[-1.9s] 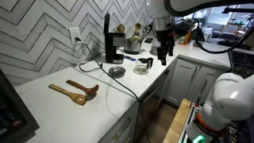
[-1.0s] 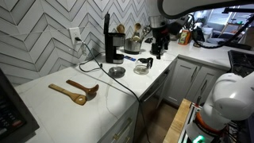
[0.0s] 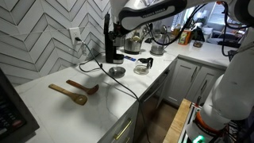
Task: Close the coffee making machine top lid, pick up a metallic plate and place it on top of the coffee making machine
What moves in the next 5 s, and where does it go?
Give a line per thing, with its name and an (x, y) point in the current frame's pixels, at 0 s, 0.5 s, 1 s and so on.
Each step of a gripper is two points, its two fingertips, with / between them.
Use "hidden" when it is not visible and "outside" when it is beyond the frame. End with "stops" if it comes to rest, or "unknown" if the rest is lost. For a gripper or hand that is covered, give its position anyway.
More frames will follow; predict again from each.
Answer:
gripper: (124, 36)/(115, 42) (121, 33)/(112, 38) (115, 26)/(104, 30) (111, 23)/(100, 26) (111, 19)/(100, 22) (112, 17)/(101, 20) (114, 17)/(103, 19) (115, 17)/(104, 19) (116, 19)/(105, 20) (118, 18)/(107, 19) (116, 19)/(105, 19)

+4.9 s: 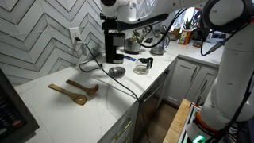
black coffee maker lid: (107, 23) (108, 23) (108, 24) (109, 24) (111, 26) (114, 29) (115, 33) stops
gripper: (117, 19)/(105, 19) (117, 19)/(106, 19) (120, 21)/(109, 20) (124, 23)/(113, 22) (127, 25)/(116, 23) (130, 30)/(120, 27) (128, 38)/(118, 34) (125, 46)/(114, 43) (127, 50)/(115, 46) (132, 56)/(121, 54) (140, 63)/(129, 63)

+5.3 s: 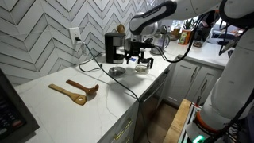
round metallic plate: (117, 72) (117, 72) (117, 72) (117, 71) (117, 71) (114, 71) (112, 69) (111, 67) (113, 61) (115, 54) (114, 47)
gripper: (138, 64)/(128, 64) (136, 66)/(126, 67) (132, 67)/(122, 68) (128, 69)/(121, 69) (126, 70)/(119, 70) (122, 70)/(121, 70) (120, 67)/(119, 67) (119, 64)/(118, 64) (121, 59)/(121, 59) (123, 49)/(123, 49) (123, 45)/(123, 45)

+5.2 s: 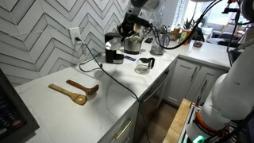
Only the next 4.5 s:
round metallic plate: (113, 44) (113, 28) (115, 25) (117, 21) (118, 23) (119, 26) (119, 30) (118, 32) stops
gripper: (122, 41)/(122, 41) (121, 28)/(121, 28) (123, 26)/(123, 26) (124, 23)/(124, 23) (126, 26)/(126, 25) (126, 29)/(126, 28) (126, 33)/(126, 33) (125, 34)/(125, 34) (125, 34)/(122, 30) (132, 31)/(123, 25)

